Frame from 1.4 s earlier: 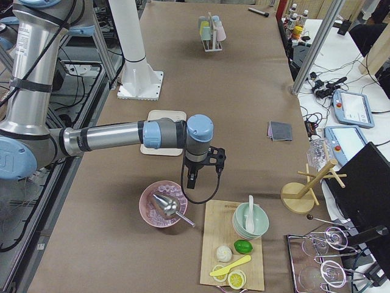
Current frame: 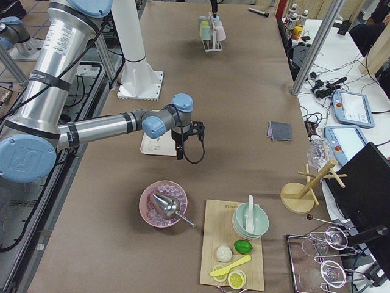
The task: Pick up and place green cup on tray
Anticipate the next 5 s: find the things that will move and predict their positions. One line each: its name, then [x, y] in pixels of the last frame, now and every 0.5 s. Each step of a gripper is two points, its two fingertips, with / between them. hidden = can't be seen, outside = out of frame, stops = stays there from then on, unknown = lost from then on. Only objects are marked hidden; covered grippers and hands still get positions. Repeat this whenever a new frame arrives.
robot's left gripper: [213, 14]/[214, 19] [206, 21]/[207, 26] [201, 27]/[201, 33] [196, 32]/[195, 39] [189, 38]/[186, 45] [187, 36]/[181, 45] [189, 34]/[180, 43] [189, 33]/[180, 40] [191, 35]/[182, 38] [193, 37]/[186, 38] [195, 40]/[189, 38]
robot's right gripper: [178, 144]/[179, 159] [174, 143]/[174, 158] [171, 148]/[171, 162] [171, 150]/[169, 163] [170, 149]/[168, 161] [169, 151]/[167, 161] [168, 154]/[167, 161] [168, 154]/[167, 161] stops

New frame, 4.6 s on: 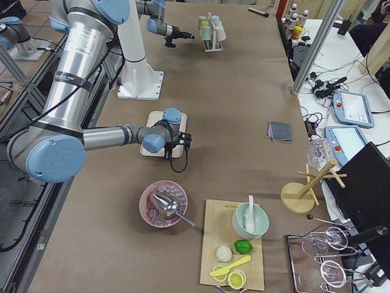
cream rectangular tray: [165, 134] [165, 132] [165, 130] [164, 126] [163, 122] [164, 117] [179, 109] [193, 101] [203, 92] [199, 81] [199, 78]
robot's left gripper: [193, 39]/[186, 38] [196, 39]/[190, 37] [200, 36]/[194, 34] [202, 36]/[196, 33] [204, 38]/[197, 36] [205, 38]/[198, 36] [205, 38]/[199, 36] [205, 39]/[200, 37] [207, 39]/[201, 37] stops
robot's right gripper: [168, 157]/[167, 159] [167, 157]/[167, 158] [168, 153]/[167, 154] [167, 148]/[167, 149] [166, 144]/[166, 145] [169, 138]/[169, 139] [182, 133]/[182, 134] [200, 124]/[200, 125] [207, 112]/[207, 113] [205, 100]/[205, 100] [204, 94]/[204, 95]

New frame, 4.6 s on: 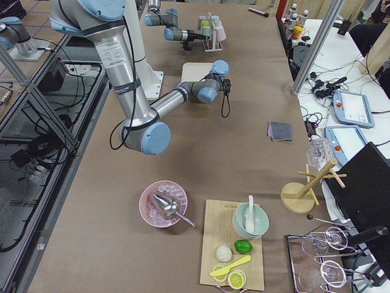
green cup: [206, 33] [206, 33] [206, 32] [207, 31] [207, 29] [208, 26] [209, 23] [209, 20] [210, 17] stops
robot's left gripper: [209, 39]/[203, 37] [209, 39]/[203, 38] [209, 39]/[204, 38] [209, 39]/[204, 37] [211, 36]/[205, 34] [211, 34]/[206, 33] [211, 31]/[206, 30] [212, 27]/[207, 26] [212, 26]/[207, 25] [213, 21]/[209, 20] [215, 24]/[210, 24]
robot's right gripper: [204, 98]/[204, 99] [204, 94]/[204, 94] [206, 93]/[206, 94] [206, 94]/[206, 95] [210, 89]/[209, 100] [215, 93]/[215, 106] [210, 104]/[212, 118] [207, 113]/[208, 129] [207, 128]/[208, 145] [200, 140]/[201, 158] [193, 155]/[194, 173]

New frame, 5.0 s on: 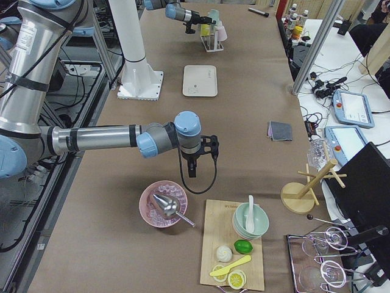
green cup: [213, 16] [211, 25] [209, 34] [207, 43] [206, 51] [205, 59] [205, 66] [206, 70] [206, 74] stops
robot's left gripper: [215, 24]/[210, 25] [216, 31]/[212, 35] [213, 36]/[209, 42] [211, 41]/[206, 49] [209, 48]/[204, 56] [208, 57]/[203, 64] [209, 63]/[203, 69] [210, 69]/[205, 74] stops
robot's right gripper: [193, 155]/[193, 174] [189, 170]/[186, 190] [185, 183]/[182, 204] [178, 192]/[173, 214] [175, 189]/[170, 210] [176, 186]/[169, 207] [176, 185]/[170, 206] [177, 184]/[171, 205] stops

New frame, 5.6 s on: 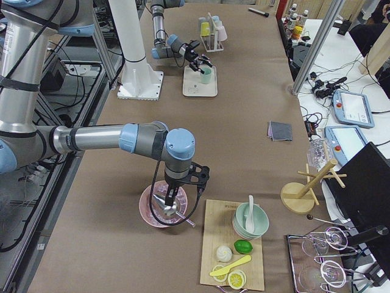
robot's left gripper: [211, 68]/[204, 74] [215, 60]/[207, 66] [226, 50]/[218, 56] [241, 39]/[234, 45] [256, 18]/[250, 25] outside outside outside outside outside outside

